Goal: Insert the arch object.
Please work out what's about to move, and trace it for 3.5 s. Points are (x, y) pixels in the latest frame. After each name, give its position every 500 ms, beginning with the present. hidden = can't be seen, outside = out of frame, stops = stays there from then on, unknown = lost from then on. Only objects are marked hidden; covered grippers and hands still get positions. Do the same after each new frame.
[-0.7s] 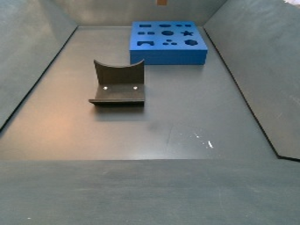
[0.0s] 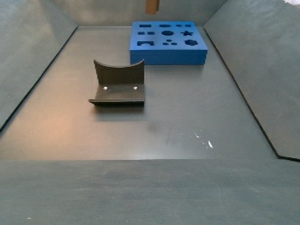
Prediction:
brown arch peg: (152, 6) (153, 10) (152, 15) (151, 19) (149, 20) (147, 22) (146, 25) (144, 27)

